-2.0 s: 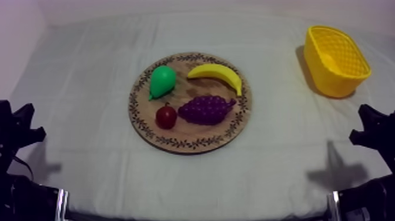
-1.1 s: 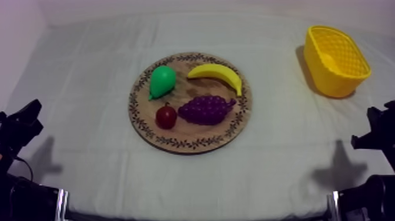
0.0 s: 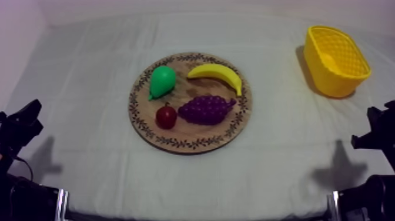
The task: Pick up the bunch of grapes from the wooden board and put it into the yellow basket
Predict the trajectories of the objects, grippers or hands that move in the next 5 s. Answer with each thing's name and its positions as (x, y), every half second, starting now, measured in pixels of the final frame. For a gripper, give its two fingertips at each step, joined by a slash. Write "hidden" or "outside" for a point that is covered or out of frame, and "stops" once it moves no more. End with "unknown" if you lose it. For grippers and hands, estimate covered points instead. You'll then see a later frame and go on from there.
robot's right gripper: (374, 113)/(374, 113) (374, 113)/(374, 113) (374, 113)/(374, 113) (374, 113)/(374, 113) (374, 113)/(374, 113) (373, 113)/(374, 113) (372, 108)/(372, 108) (370, 56)/(370, 56) (326, 14)/(326, 14) (268, 13)/(268, 13) (228, 25)/(228, 25)

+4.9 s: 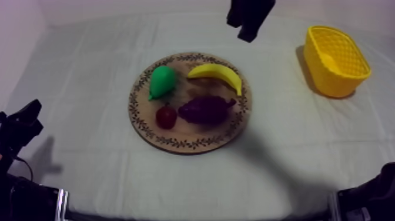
purple bunch of grapes: (206, 110) (206, 110) (206, 110) (206, 110) (206, 110) (206, 110) (208, 104) (221, 68) (253, 33) (310, 1) (338, 6)
robot's right gripper: (234, 20)/(234, 19) (214, 52)/(214, 52) (210, 64)/(214, 50) (207, 90)/(215, 54) (203, 103)/(213, 69) (206, 120)/(213, 89) (205, 120)/(211, 95) (211, 90)/(218, 66) (245, 33)/(258, 10) outside (327, 3)/outside

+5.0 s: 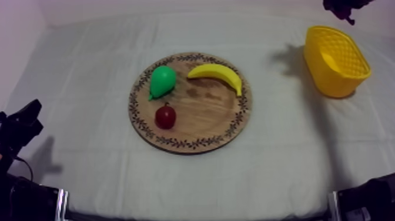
purple bunch of grapes: (338, 6) (339, 25) (341, 44) (341, 44) (335, 60) (331, 71) stops
robot's right gripper: (327, 3)/outside (329, 26)/(350, 24) (330, 47)/(350, 46) (328, 50)/(349, 48) (328, 47)/(353, 45) (343, 39)/(369, 38) (349, 45)/(376, 42) (353, 66)/(380, 61) (354, 92)/(379, 85) (355, 112)/(368, 108) (361, 111)/(363, 111)

